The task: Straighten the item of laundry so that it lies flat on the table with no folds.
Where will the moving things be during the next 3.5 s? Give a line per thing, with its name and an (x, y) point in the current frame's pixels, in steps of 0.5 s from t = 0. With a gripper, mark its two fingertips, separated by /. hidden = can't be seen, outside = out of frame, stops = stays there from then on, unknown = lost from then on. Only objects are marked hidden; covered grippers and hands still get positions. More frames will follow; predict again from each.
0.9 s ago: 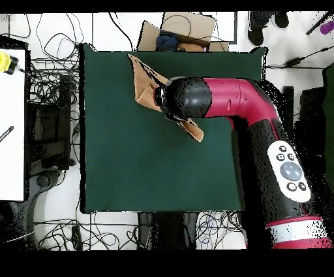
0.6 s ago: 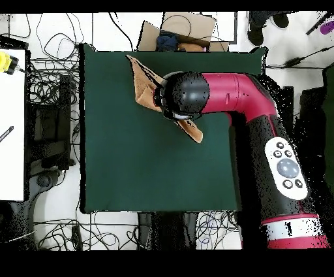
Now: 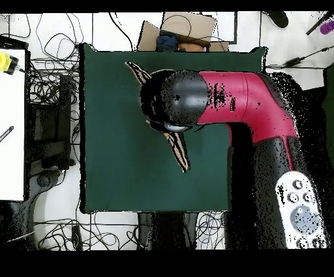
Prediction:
tan cloth: (161, 110) (135, 115) (116, 123) (129, 116) (127, 105) (141, 112) (162, 112) (185, 119)
gripper: (170, 103)/(170, 103) (149, 114)/(149, 114) (143, 116)/(144, 116) (143, 109)/(144, 109) (145, 95)/(145, 95) (145, 101)/(145, 101) (180, 94)/(180, 94) (213, 97)/(214, 97)

